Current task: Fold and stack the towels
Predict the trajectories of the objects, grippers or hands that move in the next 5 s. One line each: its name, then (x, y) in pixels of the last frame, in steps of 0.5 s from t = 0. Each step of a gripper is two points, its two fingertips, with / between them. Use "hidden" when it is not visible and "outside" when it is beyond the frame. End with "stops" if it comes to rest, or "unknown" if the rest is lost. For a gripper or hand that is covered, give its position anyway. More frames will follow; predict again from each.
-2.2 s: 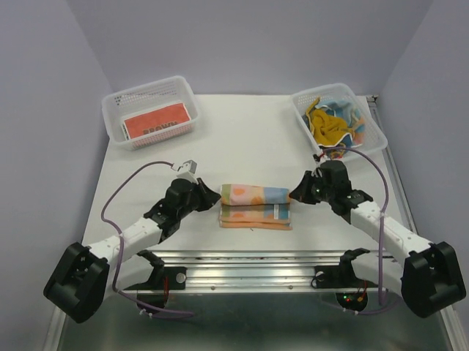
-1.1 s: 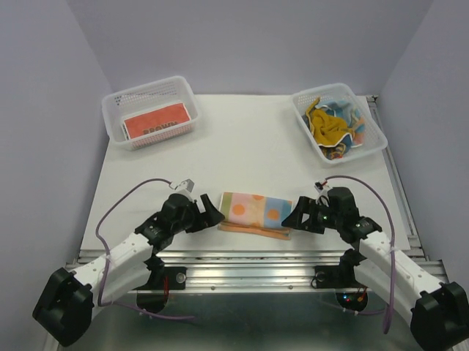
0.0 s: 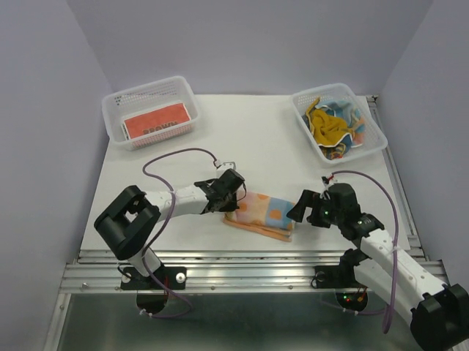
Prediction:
pastel striped towel with orange dots: (259, 215) (248, 183) (222, 135) (198, 113) (177, 109) (168, 113) (158, 117) stops
robot's left gripper: (232, 206)/(232, 206) (225, 166)/(225, 166) (203, 109)/(203, 109) (177, 90)/(177, 90) (152, 103)/(152, 103) (139, 110)/(139, 110) (121, 118)/(141, 111) (122, 115)/(144, 103) (167, 165)/(187, 154) (173, 168)/(193, 159) (171, 167)/(191, 157)
robot's right gripper: (286, 215)/(304, 218) (287, 210)/(305, 213) (290, 203)/(308, 206) (291, 203)/(309, 206) (291, 204)/(309, 207) (289, 205)/(308, 208) (290, 205)/(309, 208) (298, 171)/(320, 178) (328, 119)/(350, 129) (335, 138)/(346, 142) (341, 129)/(341, 129)

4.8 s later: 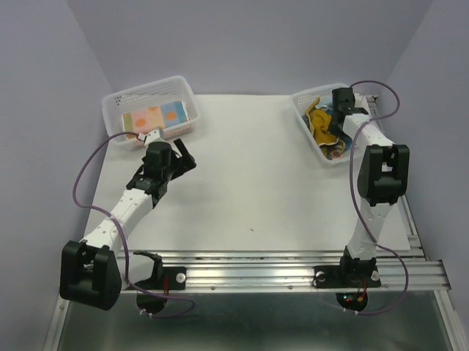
yellow and navy tiger towel: (328, 129) (327, 125) (316, 103) (245, 161) (256, 179) (256, 179) (256, 183) (261, 188) (262, 192) (263, 194) (260, 203)
robot's left gripper: (172, 168)/(192, 158) (171, 167)/(192, 157) (171, 161)/(191, 150) (163, 171)/(181, 157) (173, 186)/(191, 173) (178, 184)/(196, 172) (182, 186)/(201, 175) (203, 204)/(223, 200) (206, 202)/(223, 198) (226, 200)/(226, 200) (237, 197)/(237, 197)
robot's right gripper: (341, 134)/(341, 134) (345, 108)/(345, 108) (293, 60)/(293, 60) (286, 127)/(286, 127) (274, 159)/(298, 162) (255, 204)/(276, 208) (264, 206)/(265, 206) (278, 218)/(278, 218) (277, 219)/(277, 219) (280, 218)/(280, 218) (280, 189)/(280, 189)

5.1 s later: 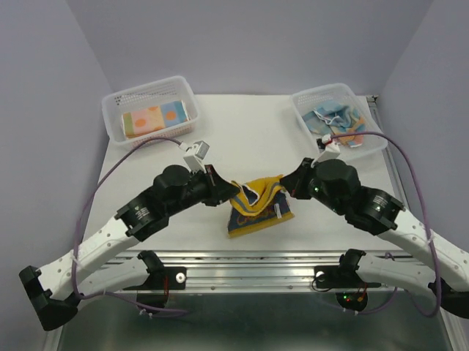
yellow and navy tiger towel: (259, 205) (253, 202) (244, 205) (249, 190) (249, 181) (248, 181) (248, 191) (248, 196) stops
robot's left gripper: (239, 188)/(239, 188) (227, 162)/(227, 162) (223, 163)/(223, 163) (221, 130)/(221, 130) (222, 118)/(222, 118) (218, 132)/(218, 132) (217, 161)/(217, 161) (217, 182)/(217, 182) (217, 206)/(217, 206) (210, 217)/(221, 212) (204, 186)/(224, 178)
robot's right gripper: (282, 177)/(282, 177) (286, 157)/(286, 157) (288, 157)/(288, 157) (282, 134)/(282, 134) (279, 129)/(279, 129) (274, 126)/(274, 126) (277, 161)/(277, 161) (280, 181)/(280, 181) (282, 205)/(282, 205) (281, 218)/(288, 221) (271, 187)/(292, 192)

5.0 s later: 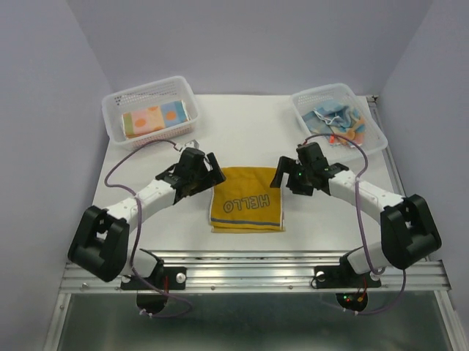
yellow and navy tiger towel: (248, 200) (248, 200) (248, 199) (248, 199) (248, 205) (248, 212) (248, 214) (249, 215) (250, 215) (252, 214) (249, 209)
robot's left gripper: (204, 186)/(224, 178) (212, 171)/(221, 168) (219, 170)/(219, 170) (218, 167)/(218, 167) (216, 183)/(216, 183) (214, 199)/(214, 199) (209, 217)/(220, 213) (202, 215)/(220, 208) (210, 217)/(225, 212) (219, 210)/(228, 208) (223, 205)/(223, 205)
robot's right gripper: (271, 187)/(292, 192) (278, 173)/(287, 174) (281, 172)/(285, 172) (281, 170)/(281, 170) (283, 189)/(283, 189) (283, 209)/(283, 209) (280, 227)/(285, 227) (276, 223)/(293, 225) (277, 218)/(296, 222) (278, 216)/(297, 220) (279, 214)/(298, 217)

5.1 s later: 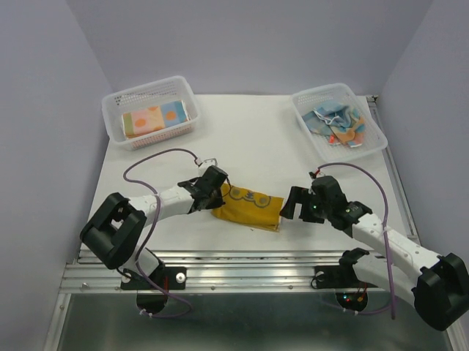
yellow and navy tiger towel: (248, 208) (238, 175) (213, 134) (193, 116) (175, 109) (161, 117) (156, 119) stops
light blue dotted towel: (336, 123) (336, 123) (336, 123) (336, 123) (336, 123) (336, 123) (336, 123) (336, 123) (336, 123) (334, 118) (331, 85)
robot's left gripper: (218, 201)/(218, 201) (212, 158)/(212, 158) (193, 113)/(193, 113) (172, 91)/(172, 91) (148, 109)/(148, 109) (132, 119)/(132, 119) (125, 120)/(132, 116) (116, 120)/(135, 104) (183, 150)/(204, 142) stops
robot's right gripper: (280, 214)/(300, 216) (285, 200)/(307, 203) (287, 196)/(309, 199) (287, 198)/(309, 201) (287, 198)/(309, 201) (286, 198)/(308, 201) (285, 197)/(307, 200) (293, 157)/(316, 164) (327, 113)/(346, 124) (335, 123)/(335, 123) (332, 75)/(332, 75)

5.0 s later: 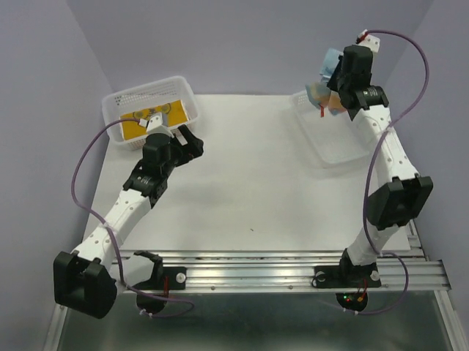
light blue dotted towel: (331, 85) (257, 143) (245, 184) (245, 184) (245, 184) (245, 184) (245, 184) (246, 184) (245, 181) (237, 164) (224, 149)
robot's left gripper: (180, 150)/(202, 142) (172, 166)/(192, 155) (179, 195)/(198, 183) (178, 197)/(197, 184) (178, 198)/(197, 185) (185, 199)/(204, 188) (204, 210)/(222, 202) (217, 207)/(228, 203) (223, 201)/(223, 201) (209, 140)/(209, 140) (165, 106)/(165, 106)
robot's right gripper: (336, 78)/(336, 78) (275, 149)/(300, 148) (257, 198)/(280, 192) (221, 226)/(236, 211) (231, 222)/(239, 214) (235, 214)/(235, 214) (261, 205)/(261, 205) (260, 208)/(260, 208) (261, 202)/(261, 202) (267, 159)/(267, 159) (271, 112)/(271, 112)

